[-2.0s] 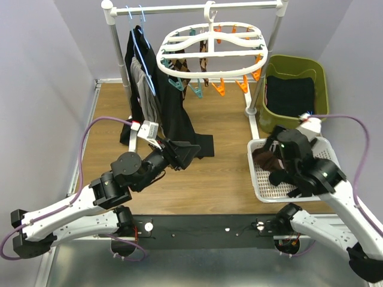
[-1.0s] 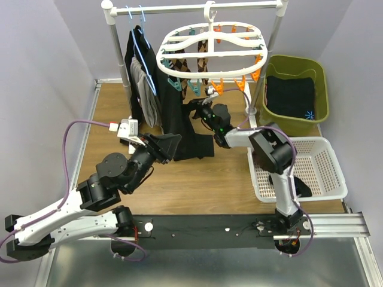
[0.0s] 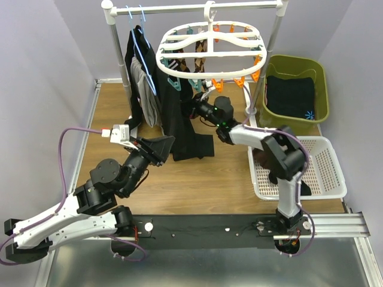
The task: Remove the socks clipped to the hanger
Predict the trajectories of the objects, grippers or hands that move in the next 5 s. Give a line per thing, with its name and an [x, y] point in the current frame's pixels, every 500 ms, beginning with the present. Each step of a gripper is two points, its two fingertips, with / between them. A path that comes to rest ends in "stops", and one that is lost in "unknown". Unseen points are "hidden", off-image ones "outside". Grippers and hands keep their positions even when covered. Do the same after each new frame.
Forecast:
white oval clip hanger: [211, 51] [223, 49] [219, 48] [218, 49] [218, 49] [219, 50] [219, 50] [218, 49] stops
black sock with white stripes: [183, 91] [194, 109] [203, 117] [209, 127] [211, 132] [213, 138] [214, 140] [215, 140] [215, 145] [227, 161] [251, 165]
brown argyle sock: [182, 69] [182, 70] [170, 80] [171, 87] [170, 89] [170, 95] [171, 99] [173, 103] [174, 104] hidden hidden
brown argyle sock: [200, 60] [200, 64] [175, 69] [166, 76] [166, 77] hidden hidden hidden hidden hidden hidden
gray garment: [146, 93] [146, 93] [146, 93] [145, 93] [144, 94] [143, 94] [142, 93] [140, 91] [139, 89] stops
robot's left gripper: [168, 136]/[173, 136] [180, 136]/[185, 137] [178, 132]/[185, 133] [182, 121]/[190, 119] [155, 126]/[161, 123] [174, 123]/[186, 121] [170, 95]/[176, 91] [184, 88]/[190, 85] [188, 82]/[191, 79] [189, 79]/[189, 78] [196, 77]/[197, 77]
robot's right gripper: [178, 105]/[178, 105] [195, 134]/[195, 134] [209, 142]/[209, 142] [217, 155]/[217, 155] [208, 162]/[208, 162] [217, 174]/[217, 174] [221, 175]/[221, 175] [221, 175]/[221, 175] [222, 175]/[222, 175] [222, 174]/[222, 174] [240, 143]/[240, 143]

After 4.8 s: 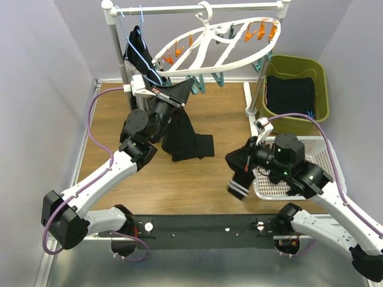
black sock with white stripes: [241, 173] [264, 156] [276, 158] [272, 158] stops
robot's left gripper: [191, 79]/[191, 79] [203, 79]/[203, 78] [202, 79]/[203, 79] [202, 80]/[203, 80] [203, 82]/[204, 82] [203, 81]/[204, 81] [204, 83]/[205, 83] [196, 83]/[197, 83] [188, 79]/[189, 79] stops
robot's right gripper: [228, 155]/[228, 155] [261, 126]/[261, 126] [275, 141]/[278, 143] [255, 135]/[276, 139] [221, 134]/[237, 132] [196, 121]/[208, 117] [179, 125]/[187, 121] [167, 125]/[169, 124] [175, 125]/[189, 122] [216, 124]/[234, 123] [239, 73]/[260, 71]

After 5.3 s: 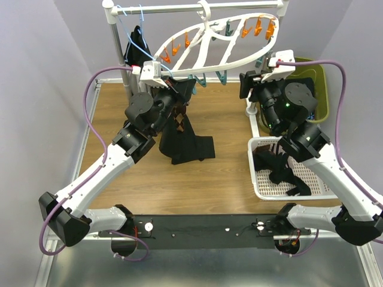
white oval clip hanger: [215, 45] [216, 45] [217, 45] [219, 46] [222, 47] [222, 51] [222, 52] [220, 50] [214, 42] stops
brown argyle sock: [179, 109] [179, 110] [180, 113] [181, 115] [184, 113] [195, 118] [198, 122] [191, 122] [188, 119] [192, 123] [193, 121]
blue wire hanger: [145, 50] [145, 49] [138, 54] [126, 62] [117, 67] [126, 67] [134, 66] [135, 65] [128, 66] [128, 67] [133, 66]
gray garment: [138, 90] [138, 90] [138, 90] [137, 92] [134, 97] [142, 100] [146, 100] [146, 100] [140, 99] [142, 99] [145, 98]
robot's left gripper: [191, 78]/[192, 78] [193, 78]/[194, 78] [204, 73]/[204, 73] [205, 73]/[206, 73] [220, 68]/[222, 68] [241, 68]/[243, 68] [241, 77]/[243, 78] [230, 81]/[247, 86] [210, 93]/[225, 99] [175, 112]/[187, 117] [167, 118]/[179, 122]
robot's right gripper: [241, 73]/[262, 69] [256, 59]/[257, 59] [267, 52]/[267, 52] [264, 61]/[278, 60] [263, 54]/[277, 54] [272, 76]/[286, 78] [256, 99]/[270, 100] [235, 131]/[251, 130] [227, 137]/[242, 133] [201, 150]/[215, 140] [182, 136]/[195, 126]

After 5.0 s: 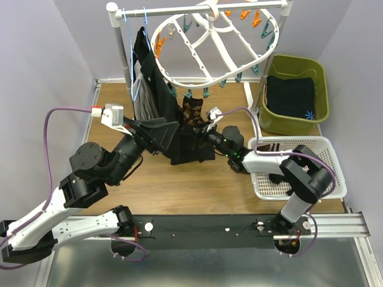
brown argyle sock: [193, 121] [192, 121] [190, 121] [187, 121] [190, 123] [201, 128] [206, 131] [209, 133] stops
robot's left gripper: [167, 119]/[178, 122] [163, 123]/[174, 126] [171, 126]/[182, 129] [180, 126]/[189, 128] [183, 126]/[192, 126] [189, 108]/[200, 107] [189, 110]/[200, 107] [181, 99]/[192, 96] [182, 97]/[193, 95] [188, 94]/[204, 90] [194, 96]/[207, 94]
robot's right gripper: [181, 135]/[194, 125] [187, 133]/[202, 123] [190, 134]/[205, 125] [188, 131]/[190, 129] [191, 131]/[191, 131] [203, 136]/[203, 136] [210, 143]/[210, 143] [215, 145]/[215, 145] [215, 148]/[215, 148] stops

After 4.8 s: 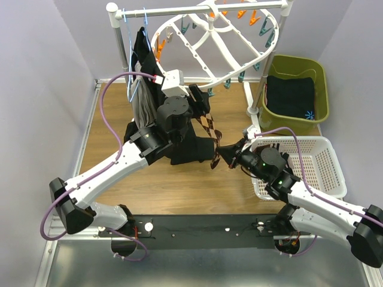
white oval clip hanger: [215, 44] [215, 44] [216, 45] [217, 53] [216, 53] [216, 53] [216, 53] [216, 53] [217, 53] [217, 50] [221, 42]
brown argyle sock: [211, 135] [213, 135] [244, 145] [272, 141] [283, 141] [288, 154] [288, 157] stops
brown argyle sock: hidden hidden hidden hidden [199, 117] [196, 118] [195, 118] [197, 118] [198, 119] [202, 124] [204, 128]
robot's left gripper: [191, 96]/[207, 93] [198, 94]/[202, 93] [210, 86]/[213, 86] [236, 81]/[239, 81] [240, 84]/[244, 85] [241, 84]/[245, 85] [242, 84]/[245, 85] [243, 85]/[246, 86] [245, 83]/[248, 84] [241, 91]/[253, 94] [214, 98]/[225, 101]
robot's right gripper: [217, 147]/[217, 147] [218, 148]/[218, 148] [239, 126]/[239, 126] [280, 126]/[280, 126] [292, 131]/[292, 131] [284, 128]/[305, 136] [238, 133]/[255, 129] [201, 146]/[214, 135] [189, 130]/[194, 126] [197, 128]/[197, 128] [200, 135]/[200, 135]

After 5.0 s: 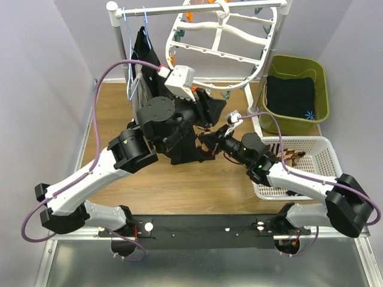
white oval clip hanger: [221, 42] [215, 50] [220, 43] [216, 50] [220, 44] [217, 49] [220, 45] [221, 41] [219, 45] stops
brown argyle sock: [204, 128] [208, 132] [211, 135] [212, 135] [212, 135] [212, 136] [214, 135] [217, 147] [240, 143] [260, 142] [273, 149]
robot's left gripper: [214, 98]/[225, 101] [211, 109]/[227, 113] [200, 103]/[213, 106] [193, 96]/[209, 99] [203, 96]/[216, 98] [202, 95]/[215, 96] [200, 88]/[208, 89] [208, 88]/[211, 88] [208, 89]/[211, 89] [204, 87]/[213, 89] [197, 85]/[214, 91]
robot's right gripper: [200, 135]/[200, 135] [204, 139]/[204, 139] [208, 142]/[208, 142] [211, 143]/[211, 143] [211, 144]/[211, 144] [211, 145]/[211, 145] [212, 145]/[212, 145] [213, 148]/[213, 148] [233, 138]/[233, 138] [281, 121]/[281, 121] [302, 127]/[302, 127]

